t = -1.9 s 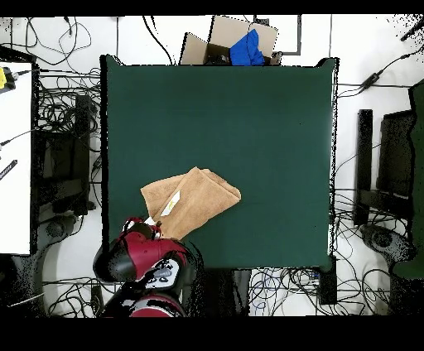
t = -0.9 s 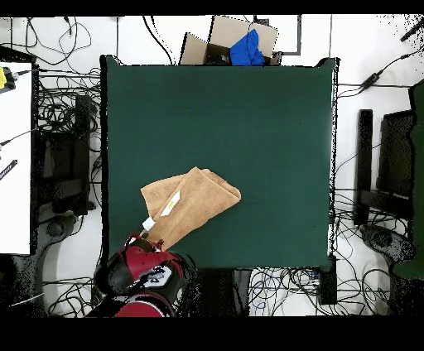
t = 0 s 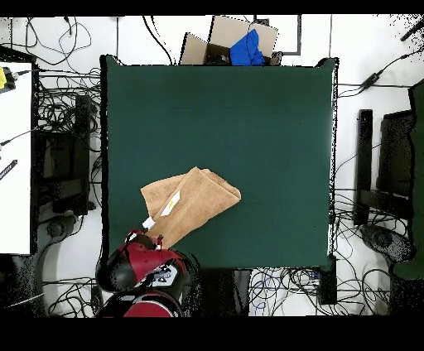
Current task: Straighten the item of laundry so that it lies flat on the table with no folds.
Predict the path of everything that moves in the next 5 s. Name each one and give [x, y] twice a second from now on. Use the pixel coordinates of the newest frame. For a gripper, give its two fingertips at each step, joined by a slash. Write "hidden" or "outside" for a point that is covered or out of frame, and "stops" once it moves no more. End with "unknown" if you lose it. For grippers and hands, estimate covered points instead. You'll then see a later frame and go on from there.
gripper: [146, 229]/[158, 233] [140, 222]/[152, 227] [142, 223]/[153, 228] [148, 224]/[158, 229] [153, 225]/[154, 226] [153, 226]/[153, 226] [155, 226]/[155, 226] [162, 234]/[162, 234] [171, 239]/[171, 239] [180, 236]/[180, 236] [191, 236]/[191, 236]

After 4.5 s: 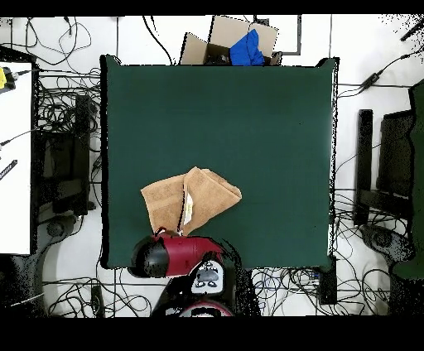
tan towel: [187, 204] [191, 205] [195, 207] [197, 208] [203, 209] [209, 210] [210, 204] [210, 201] [210, 199] [212, 208] [213, 213]
gripper: [179, 236]/[179, 236] [189, 236]/[189, 236] [197, 234]/[197, 234] [206, 228]/[207, 228] [230, 222]/[230, 222] [238, 217]/[238, 217] [233, 199]/[233, 199] [231, 190]/[231, 190] [232, 187]/[232, 187] [239, 209]/[239, 209] [241, 233]/[241, 233]

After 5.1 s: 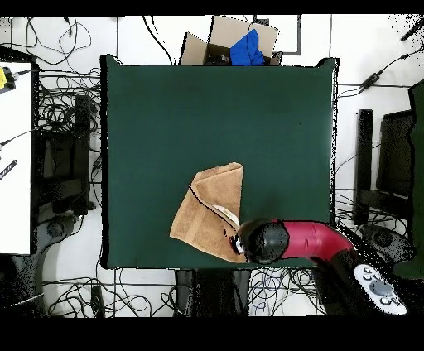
tan towel: [213, 214] [213, 215] [217, 218] [224, 222] stops
gripper: [242, 240]/[242, 240] [247, 254]/[247, 254] [259, 256]/[259, 256] [271, 253]/[271, 253] [271, 242]/[273, 241] [263, 232]/[273, 229] [261, 228]/[272, 224] [256, 231]/[268, 226] [254, 227]/[265, 222] [254, 218]/[265, 212] [244, 218]/[255, 212]

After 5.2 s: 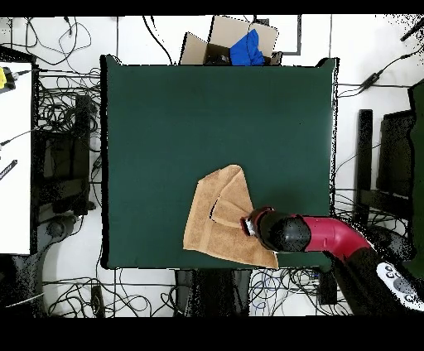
gripper: [241, 218]/[252, 212] [234, 219]/[244, 213] [220, 221]/[230, 214] [206, 221]/[216, 214] [206, 222]/[216, 214] [213, 225]/[223, 218] [213, 223]/[223, 216] [208, 220]/[218, 213] [206, 219]/[217, 213] [209, 223]/[220, 217] [208, 222]/[218, 216]

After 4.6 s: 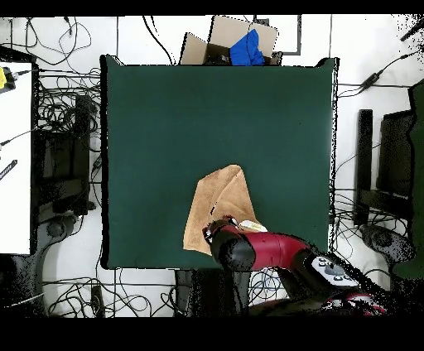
gripper: [209, 224]/[219, 217] [209, 220]/[215, 216] [213, 218]/[213, 218] [216, 216]/[216, 216] [224, 210]/[224, 210] [219, 212]/[230, 207] [219, 212]/[230, 206] [221, 210]/[231, 205] [223, 206]/[231, 203] [230, 203]/[230, 203] [230, 203]/[230, 203]

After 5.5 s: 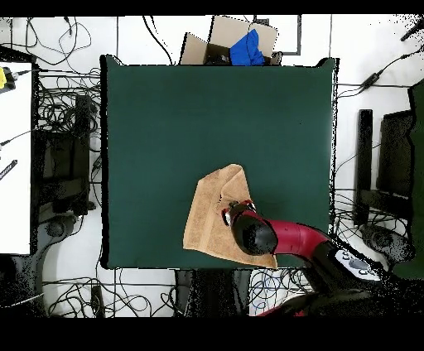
gripper: [230, 203]/[230, 203] [221, 208]/[231, 202] [223, 207]/[233, 201] [226, 199]/[236, 193] [217, 200]/[229, 195] [216, 202]/[228, 199] [223, 205]/[236, 206] [227, 214]/[239, 217] [222, 220]/[233, 223] [215, 230]/[226, 234] [213, 233]/[224, 237]

